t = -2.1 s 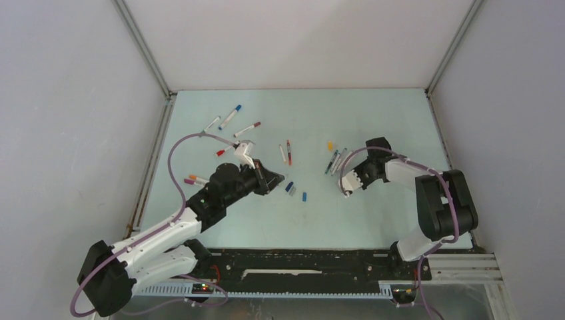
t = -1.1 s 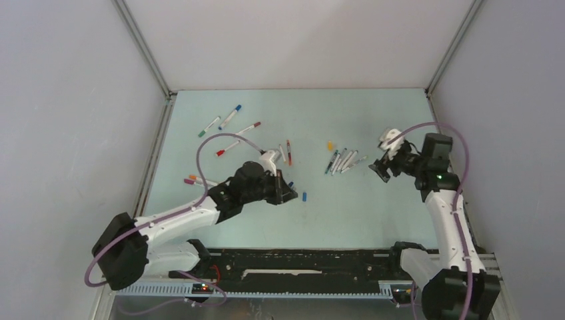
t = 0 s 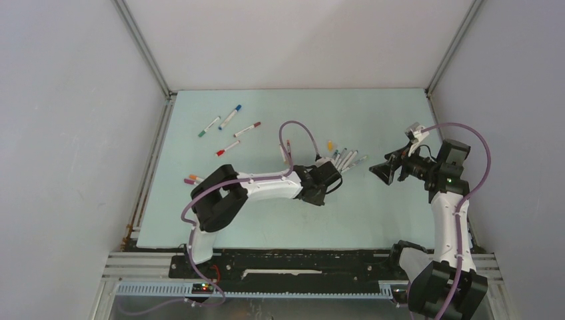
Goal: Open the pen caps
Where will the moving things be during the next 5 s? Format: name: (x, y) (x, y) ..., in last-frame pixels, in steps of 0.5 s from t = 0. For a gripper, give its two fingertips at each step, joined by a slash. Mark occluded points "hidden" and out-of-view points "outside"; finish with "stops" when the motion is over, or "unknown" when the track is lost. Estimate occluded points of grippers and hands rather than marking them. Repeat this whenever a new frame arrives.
robot's left gripper: (314, 200)/(318, 201) (313, 196)/(319, 198) (302, 177)/(311, 180) (273, 162)/(289, 165) (259, 160)/(274, 159) (222, 182)/(242, 171) (202, 186)/(218, 170) (210, 151)/(234, 149) (214, 147)/(235, 150) (217, 146)/(232, 147) (222, 148)/(231, 149)

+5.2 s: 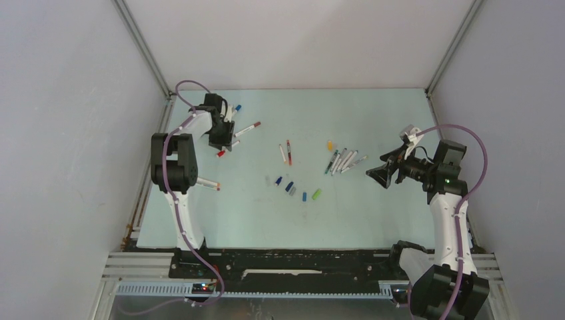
white pen with red tip: (230, 148) (232, 149) (236, 155) (236, 157) (237, 159) (243, 161) (278, 166) (313, 172) (334, 175) (341, 175) (344, 173)
red pen cap: (222, 154) (225, 157) (233, 168) (234, 170) (235, 171) (241, 173) (275, 181) (308, 188) (329, 192) (336, 193) (341, 190)
robot's left gripper: (223, 149)/(230, 150) (226, 153)/(230, 153) (233, 166)/(234, 166) (234, 171)/(236, 171) (235, 172)/(239, 171) (237, 173)/(237, 173) (253, 176)/(253, 176) (313, 187)/(313, 187) (334, 188)/(334, 188) (339, 190)/(339, 190) (337, 184)/(349, 193)
robot's right gripper: (367, 171)/(379, 157) (368, 171)/(381, 158) (369, 171)/(382, 158) (369, 171)/(382, 158) (369, 171)/(382, 158) (369, 171)/(382, 158) (365, 180)/(376, 162) (344, 202)/(345, 180) (341, 175)/(345, 169) (339, 172)/(341, 170) (341, 169)/(341, 169)

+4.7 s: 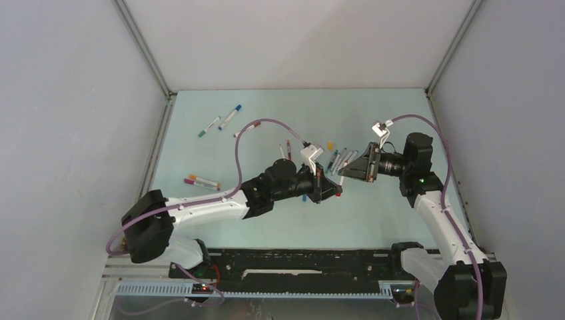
white pen with red tip: (343, 174) (345, 172) (346, 172) (354, 168) (357, 168) (372, 141) (371, 156) (366, 158) (361, 160) (355, 162) (355, 163)
red pen cap: (339, 193) (342, 188) (342, 187) (348, 181) (350, 181) (331, 231) (320, 212) hidden hidden hidden hidden
robot's left gripper: (341, 189)/(341, 189) (339, 183)/(350, 191) (347, 192)/(347, 192) (354, 188)/(354, 188) (356, 189)/(356, 189) (333, 239)/(333, 239) (322, 218)/(322, 218) (311, 195)/(311, 195) (311, 192)/(311, 192) (314, 196)/(314, 196) (324, 199)/(325, 200)
robot's right gripper: (338, 171)/(339, 171) (341, 169)/(341, 169) (340, 169)/(340, 169) (354, 161)/(354, 161) (357, 162)/(357, 162) (372, 135)/(372, 135) (370, 151)/(370, 151) (373, 165)/(373, 165) (369, 168)/(371, 170) (367, 162)/(369, 165) (373, 160)/(377, 160)

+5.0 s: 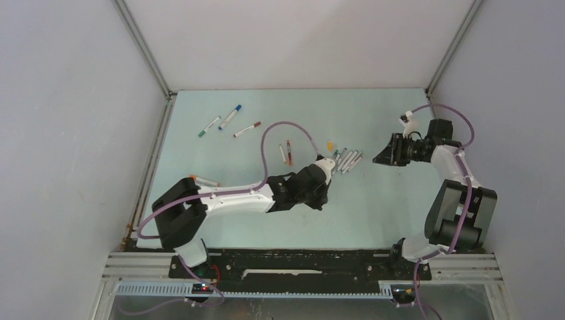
robot's left gripper: (325, 200)/(326, 200) (328, 203)/(330, 204) (324, 203)/(329, 206) (314, 184)/(325, 190) (261, 173)/(286, 176) (214, 183)/(234, 169) (200, 197)/(215, 181) (199, 195)/(207, 184) (200, 191)/(206, 182) stops

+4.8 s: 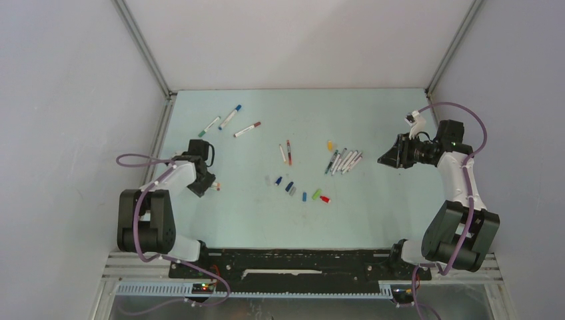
white pen with magenta tip: (204, 185) (204, 185) (203, 186) (202, 187) (202, 187) (201, 186) (226, 172) (278, 168) (316, 167) (336, 167) (339, 173)
magenta pen cap: hidden hidden hidden hidden hidden hidden (225, 150) (275, 147) (315, 146) (336, 146) (338, 152)
robot's left gripper: (202, 193)/(207, 187) (202, 189)/(208, 183) (205, 193)/(210, 187) (203, 192)/(207, 189) (205, 191)/(205, 190) (202, 189)/(202, 189) (225, 175)/(225, 174) (280, 171)/(280, 171) (323, 173)/(323, 173) (337, 173)/(337, 173) (342, 173)/(343, 174)
robot's right gripper: (379, 160)/(382, 159) (379, 160)/(383, 159) (379, 160)/(383, 159) (379, 160)/(383, 159) (380, 159)/(384, 158) (380, 159)/(384, 158) (374, 161)/(378, 159) (349, 171)/(352, 160) (337, 170)/(340, 163) (338, 164)/(338, 158) (336, 165)/(336, 162)

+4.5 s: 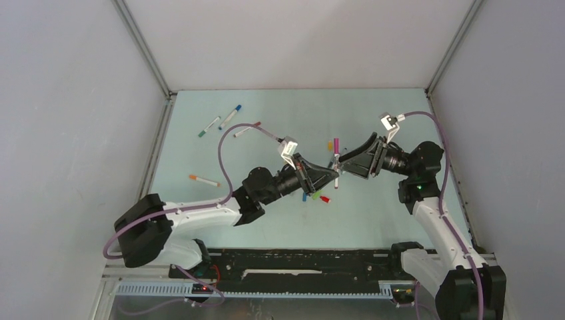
white pen with magenta tip: (336, 167) (340, 173) (343, 179) (345, 188) (346, 192) (346, 192) (346, 192) (341, 194) (350, 186) (364, 176) (371, 171)
magenta pen cap: (336, 146) (338, 153) (339, 160) (341, 169) (342, 173) (342, 173) (342, 173) (313, 121) (295, 121) (318, 189) (329, 210)
robot's left gripper: (337, 172)/(338, 173) (343, 173)/(343, 174) (328, 164)/(338, 173) (301, 155)/(315, 167) (328, 160)/(340, 170) (339, 164)/(348, 169) (348, 169)/(348, 169) (318, 116)/(318, 116) (295, 113)/(295, 113) (324, 195)/(324, 195) (338, 207)/(338, 207)
robot's right gripper: (338, 164)/(338, 158) (336, 165)/(336, 162) (337, 170)/(337, 169) (340, 187)/(340, 187) (340, 189)/(340, 189) (340, 189)/(340, 189) (340, 189)/(340, 189) (336, 193)/(336, 192) (348, 180)/(348, 180) (361, 172)/(361, 172) (369, 168)/(369, 168)

